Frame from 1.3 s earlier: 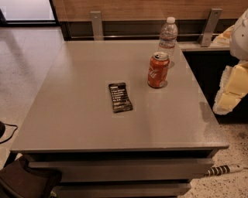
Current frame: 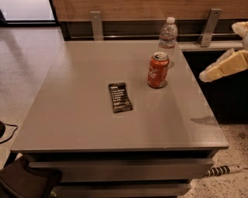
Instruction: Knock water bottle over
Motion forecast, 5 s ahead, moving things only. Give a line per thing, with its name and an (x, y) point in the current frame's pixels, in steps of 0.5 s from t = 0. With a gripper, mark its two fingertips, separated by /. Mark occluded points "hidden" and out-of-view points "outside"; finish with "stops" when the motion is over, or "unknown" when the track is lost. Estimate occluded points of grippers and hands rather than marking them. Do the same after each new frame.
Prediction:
robot gripper: (202, 77)/(233, 27) (191, 60)/(226, 19) (186, 54)/(223, 16) (180, 55)/(216, 25) (173, 56)/(207, 32) (171, 58)/(203, 36) (168, 57)/(197, 38) (164, 55)/(190, 37) (157, 51)/(177, 36) (159, 47)/(171, 39) (159, 46)/(170, 39)

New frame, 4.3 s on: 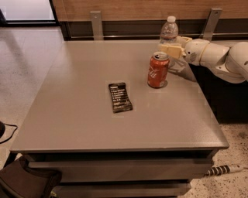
clear plastic water bottle: (168, 44) (167, 43) (167, 41) (167, 38) (167, 36) (168, 35) (169, 39) (169, 45) (166, 49) (162, 51) (158, 52)
robot gripper: (158, 47)/(172, 39) (159, 47)/(170, 39) (159, 45)/(170, 37) (160, 42)/(169, 35) (160, 40)/(168, 32) (160, 40)/(168, 32) (162, 44)/(168, 36) (161, 48)/(167, 40) (159, 52)/(164, 44) (156, 54)/(161, 46) (152, 56)/(157, 48)

